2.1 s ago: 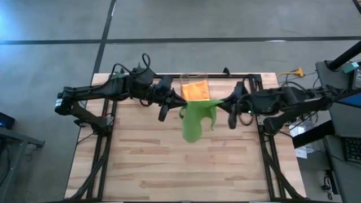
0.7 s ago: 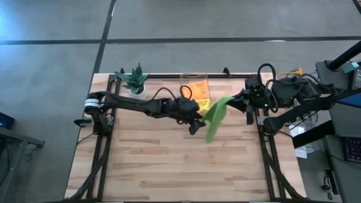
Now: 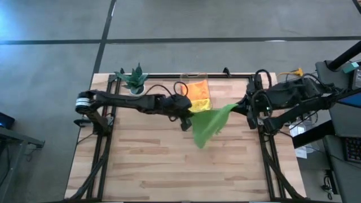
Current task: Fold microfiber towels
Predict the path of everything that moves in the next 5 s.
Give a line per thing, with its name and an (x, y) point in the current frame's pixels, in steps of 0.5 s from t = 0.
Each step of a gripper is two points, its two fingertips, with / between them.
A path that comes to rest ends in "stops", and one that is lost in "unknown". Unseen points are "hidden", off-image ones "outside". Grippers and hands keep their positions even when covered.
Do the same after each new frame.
green microfiber towel: (209, 122) (206, 107) (201, 131) (199, 157) (196, 163) (193, 163) (187, 160) (180, 157) stops
robot's left gripper: (195, 114)/(195, 115) (175, 90)/(175, 90) (166, 132)/(166, 132) (172, 171)/(172, 172) (168, 171)/(168, 176) (172, 142)/(172, 145) (149, 140)/(149, 140) (145, 148)/(145, 148) (138, 180)/(138, 180) (161, 188)/(161, 188) (167, 184)/(166, 192)
robot's right gripper: (228, 109)/(228, 109) (237, 101)/(237, 101) (231, 141)/(231, 141) (234, 185)/(234, 184) (233, 187)/(233, 181) (225, 172)/(227, 167) (223, 166)/(225, 163) (214, 164)/(216, 159) (220, 172)/(220, 167) (226, 173)/(226, 168) (228, 171)/(228, 167)

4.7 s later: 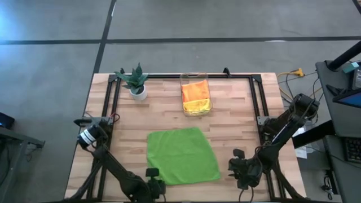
green microfiber towel: (180, 157) (180, 157) (180, 157) (180, 157) (180, 157) (180, 157) (181, 155) (180, 148) (178, 143) (179, 140) (179, 139)
robot's left gripper: (162, 188)/(162, 189) (164, 186)/(162, 195) (153, 176)/(153, 185) (151, 176)/(152, 183) (152, 179)/(152, 180) (152, 179)/(152, 180) (150, 176)/(150, 176) (148, 161)/(148, 161) (146, 141)/(146, 141) (150, 132)/(150, 132) (148, 128)/(149, 131)
robot's right gripper: (228, 175)/(228, 170) (227, 169)/(227, 165) (227, 170)/(227, 166) (223, 178)/(222, 174) (221, 179)/(219, 173) (217, 182)/(215, 176) (218, 175)/(218, 174) (217, 163)/(217, 163) (210, 139)/(210, 139) (210, 131)/(210, 131) (210, 127)/(211, 126)

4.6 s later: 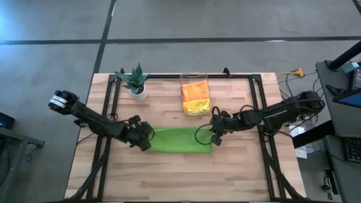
green microfiber towel: (179, 140) (179, 139) (179, 139) (179, 139) (180, 139) (174, 139) stops
robot's left gripper: (150, 131)/(150, 131) (146, 126)/(149, 131) (151, 139)/(152, 148) (151, 143)/(151, 152) (147, 144)/(147, 152) (144, 144)/(144, 152) (147, 143)/(147, 148) (143, 145)/(143, 150) stops
robot's right gripper: (210, 130)/(210, 130) (211, 127)/(212, 125) (209, 147)/(209, 141) (207, 153)/(208, 147) (214, 151)/(215, 146) (226, 150)/(227, 146) (214, 153)/(214, 149) (198, 156)/(198, 152) (199, 155)/(200, 150) (200, 152)/(200, 148) (200, 151)/(200, 148)

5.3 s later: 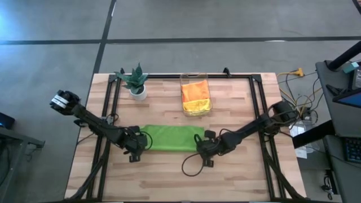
green microfiber towel: (172, 138) (175, 144) (177, 147) (177, 146) (178, 144) (180, 143) (186, 159) (188, 180) (185, 164) (185, 161) (185, 189)
robot's left gripper: (141, 144)/(142, 148) (141, 149)/(141, 149) (143, 148)/(143, 148) (144, 147)/(144, 147) (147, 141)/(147, 141) (145, 133)/(145, 133) (147, 151)/(147, 151) (142, 184)/(142, 184) (148, 159)/(148, 159) (149, 150)/(149, 150) (142, 182)/(142, 182)
robot's right gripper: (202, 152)/(202, 149) (206, 153)/(206, 153) (213, 151)/(213, 151) (210, 142)/(210, 142) (208, 135)/(208, 135) (211, 136)/(211, 136) (230, 164)/(230, 164) (237, 188)/(237, 188) (222, 157)/(222, 157) (220, 153)/(220, 153) (230, 183)/(230, 183)

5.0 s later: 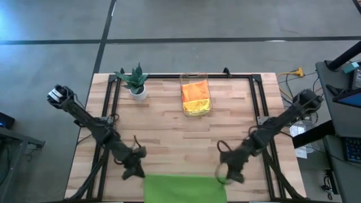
green microfiber towel: (185, 189) (183, 175) (181, 161) (180, 156) (180, 156) (180, 156) (180, 155) (179, 154) (171, 152) (169, 154) (168, 154)
robot's left gripper: (142, 182)/(142, 182) (146, 147)/(146, 147) (148, 141)/(149, 144) (156, 136)/(158, 141) (188, 146)/(189, 152) (187, 149)/(187, 153) (186, 148)/(187, 153) (187, 141)/(188, 146) (172, 125)/(173, 130) (150, 124)/(152, 127) (152, 130)/(154, 133)
robot's right gripper: (230, 183)/(230, 183) (216, 152)/(216, 152) (214, 141)/(215, 139) (216, 146)/(217, 142) (215, 156)/(217, 152) (212, 157)/(215, 154) (210, 150)/(212, 149) (206, 147)/(206, 147) (192, 140)/(192, 139) (176, 153)/(176, 153) (172, 156)/(173, 153)

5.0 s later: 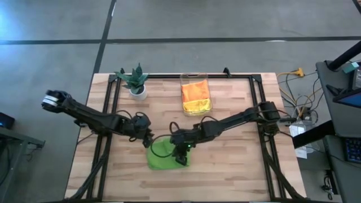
robot's left gripper: (152, 130)/(154, 133) (153, 140)/(154, 144) (151, 142)/(152, 146) (152, 142)/(153, 147) (153, 142)/(153, 147) (152, 143)/(153, 147) (146, 142)/(147, 146) stops
robot's right gripper: (172, 156)/(173, 153) (174, 156)/(175, 152) (179, 157)/(179, 152) (180, 157)/(180, 152) (171, 156)/(171, 152) (166, 153)/(167, 150) (165, 153)/(167, 149) (164, 152)/(166, 149) (165, 153)/(167, 150) (164, 153)/(167, 150) (168, 152)/(169, 151)

